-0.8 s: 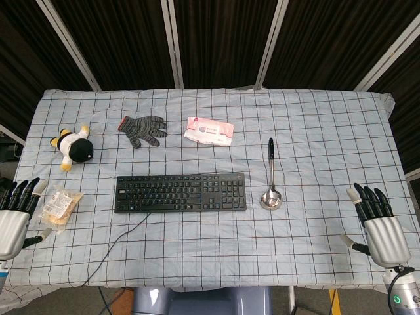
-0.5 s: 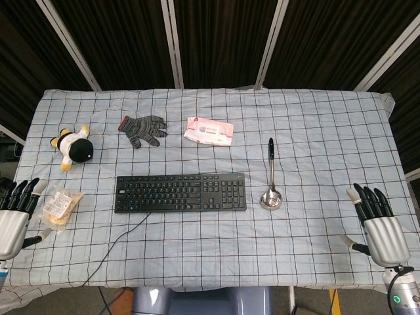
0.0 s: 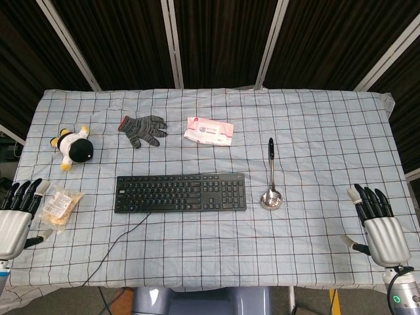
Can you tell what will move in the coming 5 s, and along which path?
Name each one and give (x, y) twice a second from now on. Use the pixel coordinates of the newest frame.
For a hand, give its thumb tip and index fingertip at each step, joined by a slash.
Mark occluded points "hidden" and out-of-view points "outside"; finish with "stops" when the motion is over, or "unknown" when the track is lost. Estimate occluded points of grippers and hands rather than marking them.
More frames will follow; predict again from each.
left robot hand: (52, 230)/(49, 182) (52, 222)/(49, 177) (64, 217)/(74, 175) (85, 205)/(98, 171) (98, 204)/(109, 173) (109, 203)/(119, 175) (114, 204)/(122, 177) (114, 204)/(122, 178) (115, 205)/(122, 178) (115, 202)/(123, 174) (103, 207)/(109, 169)

